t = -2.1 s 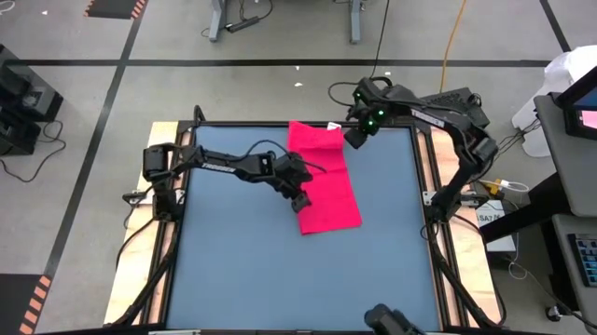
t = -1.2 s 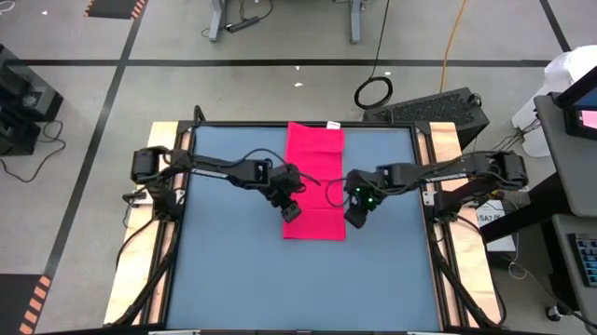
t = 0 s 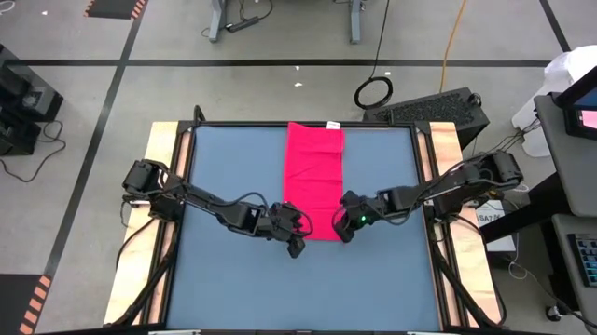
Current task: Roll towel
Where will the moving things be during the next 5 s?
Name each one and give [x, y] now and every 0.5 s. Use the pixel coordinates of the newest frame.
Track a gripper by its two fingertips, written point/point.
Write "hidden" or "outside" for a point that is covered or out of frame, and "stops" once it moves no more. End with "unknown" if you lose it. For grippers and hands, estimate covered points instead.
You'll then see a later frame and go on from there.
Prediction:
pink towel: [313, 182] [314, 183] [314, 184] [314, 184] [317, 196] [317, 202] stops
robot's left gripper: [304, 225]/[309, 233] [307, 234]/[311, 241] [295, 230]/[300, 238] [291, 229]/[296, 237] [290, 245]/[293, 252] [288, 271]/[290, 279] [294, 274]/[296, 283] [295, 266]/[297, 276] [290, 264]/[292, 279] [285, 260]/[290, 278] [286, 259]/[291, 277]
robot's right gripper: [336, 224]/[336, 224] [334, 240]/[334, 240] [333, 248]/[333, 248] [339, 231]/[339, 231] [343, 247]/[343, 247] [345, 256]/[345, 256] [354, 266]/[354, 266] [357, 267]/[357, 261] [357, 267]/[355, 255] [353, 270]/[350, 260] [352, 268]/[351, 258]

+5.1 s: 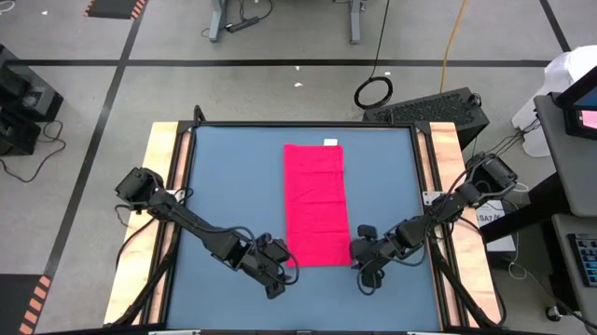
robot's left gripper: [286, 260]/[291, 278] [293, 261]/[296, 280] [292, 261]/[296, 280] [292, 260]/[296, 279] [293, 255]/[297, 274] [295, 243]/[300, 263] [297, 237]/[305, 255] [303, 243]/[308, 263] [316, 251]/[320, 272] [326, 249]/[329, 269] [327, 250]/[330, 270]

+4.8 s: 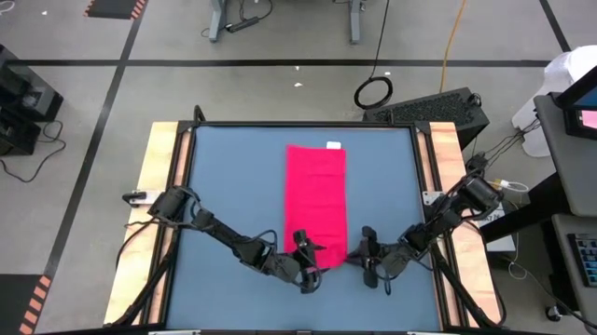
robot's left gripper: [327, 250]/[330, 269] [330, 253]/[333, 272] [330, 256]/[332, 276] [330, 262]/[330, 263] [334, 265]/[334, 265] [333, 268]/[333, 268] [334, 264]/[335, 266] [326, 270]/[326, 291] [298, 271]/[299, 292] [290, 264]/[292, 284] [288, 257]/[290, 275]
robot's right gripper: [345, 261]/[345, 258] [341, 263]/[341, 263] [339, 263]/[339, 262] [339, 263]/[339, 262] [346, 276]/[344, 261] [341, 271]/[339, 262] [340, 269]/[340, 269] [339, 266]/[339, 266] [339, 251]/[339, 251] [337, 245]/[337, 245] [336, 240]/[336, 240]

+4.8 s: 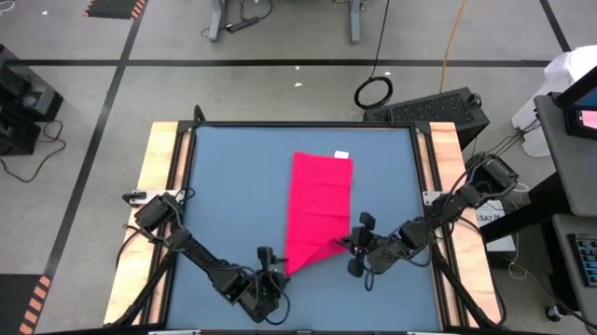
pink towel: [319, 209] [319, 208] [320, 216] [322, 224] [326, 227] stops
robot's left gripper: [288, 260]/[291, 279] [289, 257]/[291, 272] [292, 265]/[292, 266] [301, 288]/[301, 289] [300, 271]/[300, 272] [302, 268]/[302, 269] [301, 261]/[304, 273] [306, 273]/[308, 288] [307, 276]/[308, 297] [308, 269]/[309, 289] [306, 263]/[308, 280]
robot's right gripper: [337, 241]/[337, 241] [337, 239]/[337, 239] [340, 248]/[340, 248] [355, 286]/[355, 286] [358, 272]/[358, 272] stops

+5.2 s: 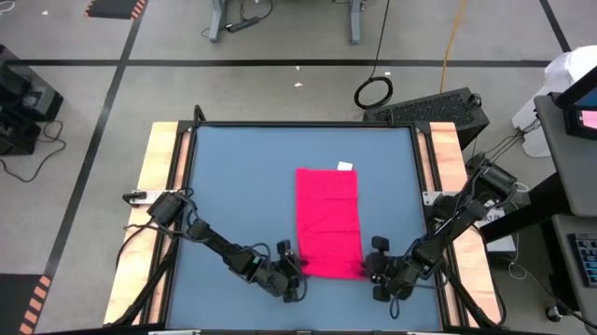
robot's left gripper: [306, 263]/[308, 276] [309, 267]/[309, 268] [308, 269]/[308, 269] [307, 271]/[308, 272] [307, 274]/[307, 274] [306, 275]/[307, 281] [312, 272]/[313, 286] [309, 270]/[311, 283] [310, 268]/[311, 278] [311, 278]/[311, 279] [311, 278]/[311, 279]
robot's right gripper: [358, 273]/[358, 268] [365, 279]/[364, 262] [370, 281]/[368, 263] [356, 286]/[356, 269] [353, 278]/[354, 267] [353, 273]/[353, 272] [351, 269]/[351, 269] [349, 269]/[349, 269] [349, 270]/[349, 269] [358, 292]/[355, 276] [353, 286]/[353, 272]

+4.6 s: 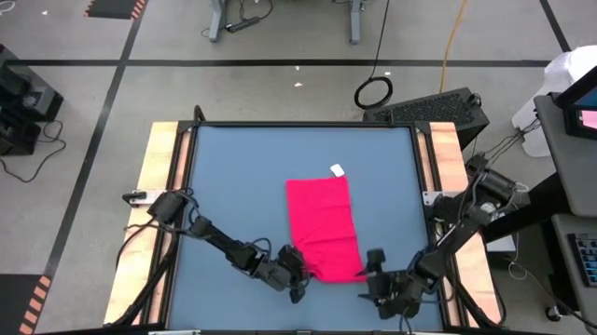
robot's left gripper: [312, 276]/[312, 277] [311, 278]/[311, 279] [309, 282]/[309, 283] [302, 285]/[303, 295] [307, 286]/[308, 300] [312, 279]/[314, 299] [315, 282]/[315, 283] stops
robot's right gripper: [358, 294]/[355, 276] [353, 285]/[353, 274] [353, 284]/[353, 283] [353, 282]/[353, 281] [352, 274]/[352, 273] [350, 274]/[350, 274] [348, 272]/[348, 269] [364, 290]/[360, 274] [353, 285]/[352, 270] [350, 284]/[350, 268] [349, 278]/[350, 263]

